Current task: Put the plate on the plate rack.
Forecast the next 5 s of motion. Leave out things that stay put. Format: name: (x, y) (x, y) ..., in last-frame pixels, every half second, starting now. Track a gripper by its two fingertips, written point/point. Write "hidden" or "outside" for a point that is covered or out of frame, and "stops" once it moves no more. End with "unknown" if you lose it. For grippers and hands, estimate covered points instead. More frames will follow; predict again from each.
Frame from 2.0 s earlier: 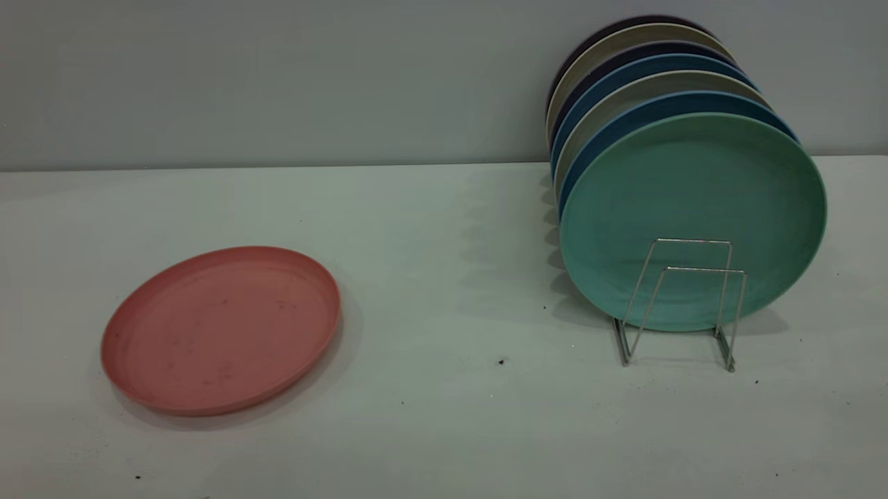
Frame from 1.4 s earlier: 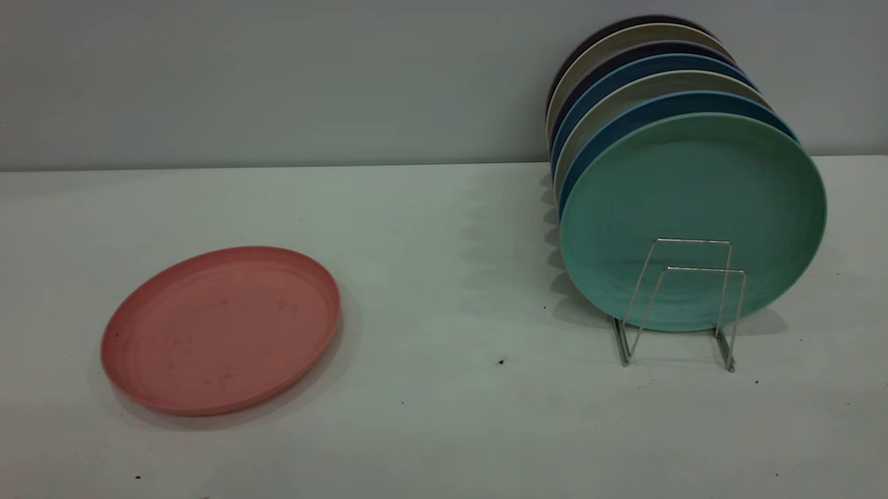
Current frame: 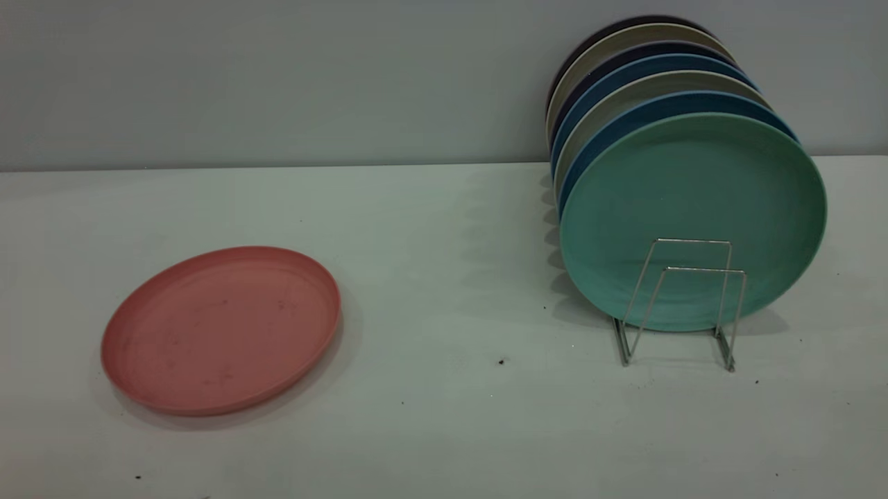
pink plate: (221, 330) (221, 330) (221, 330) (221, 330) (221, 330) (221, 330) (232, 327) (229, 282) (317, 251) (399, 254) (473, 265)
robot's left gripper: outside outside outside outside/(45, 263) (67, 344)/(108, 324) (95, 362)/(132, 339) (128, 364)/(143, 353) (128, 293)/(129, 292) (219, 236)/(220, 236) (296, 245)/(297, 244) (359, 249)/(360, 249)
robot's right gripper: outside outside (866, 102)/outside (768, 177)/(808, 179) (761, 175)/(800, 178) (761, 174)/(800, 177) (759, 170)/(799, 174) (745, 168)/(782, 176) (654, 208)/(688, 219) (601, 190)/(632, 209) (602, 192)/(633, 211)

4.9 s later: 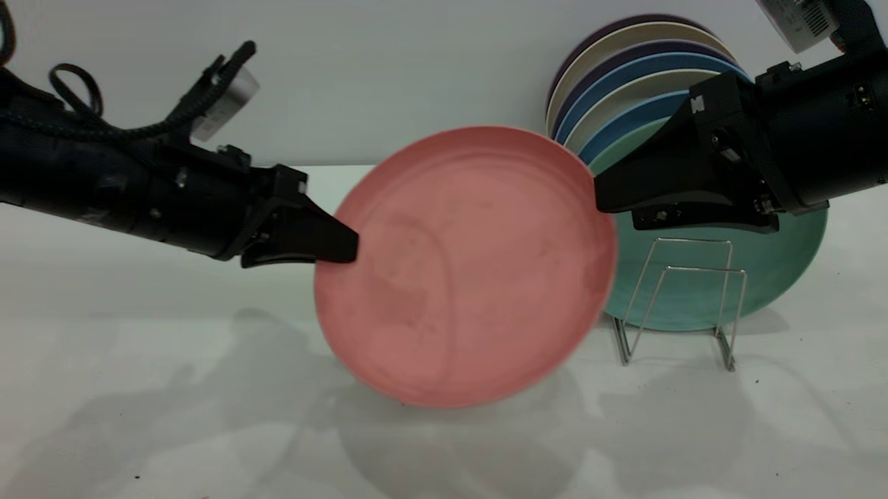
pink plate: (466, 266) (509, 257) (551, 248) (580, 257) (709, 288) (742, 221) (751, 138) (748, 122) (738, 163) (723, 208) (697, 248)
robot's left gripper: (352, 248)/(352, 247) (379, 235)/(380, 235) (419, 227)/(420, 226) (435, 223)/(437, 222) (292, 209)/(310, 189) (168, 291)/(200, 276) (121, 331)/(159, 320) stops
robot's right gripper: (602, 192)/(632, 211) (604, 193)/(635, 212) (598, 189)/(627, 210) (628, 234)/(637, 237) (745, 238)/(750, 231) (779, 195)/(778, 181) (780, 78)/(781, 63) (771, 81)/(772, 66) (757, 117)/(757, 103) (736, 164)/(737, 152) (731, 171)/(734, 141)

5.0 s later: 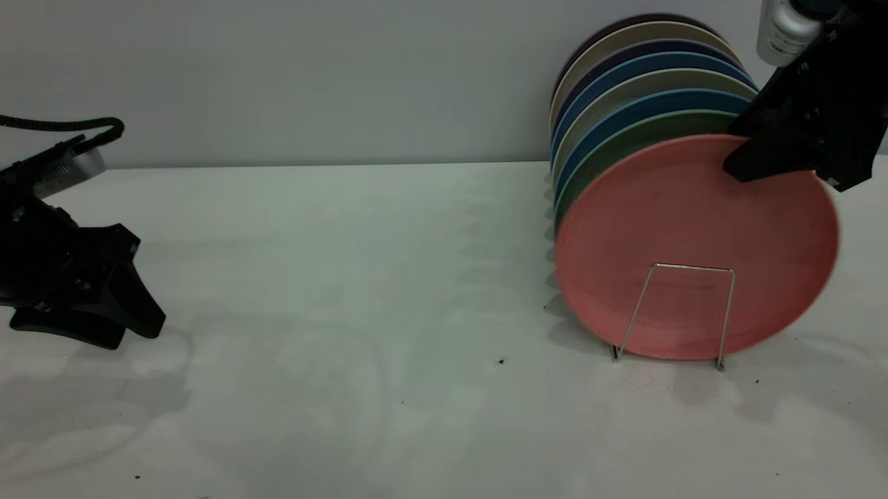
robot's left gripper: (121, 334)/(159, 323) (75, 352)/(117, 344) outside outside outside outside outside outside outside outside outside
robot's right gripper: (731, 172)/(735, 142) (726, 95)/(752, 95) (830, 190)/(867, 199) outside outside outside outside outside outside outside outside

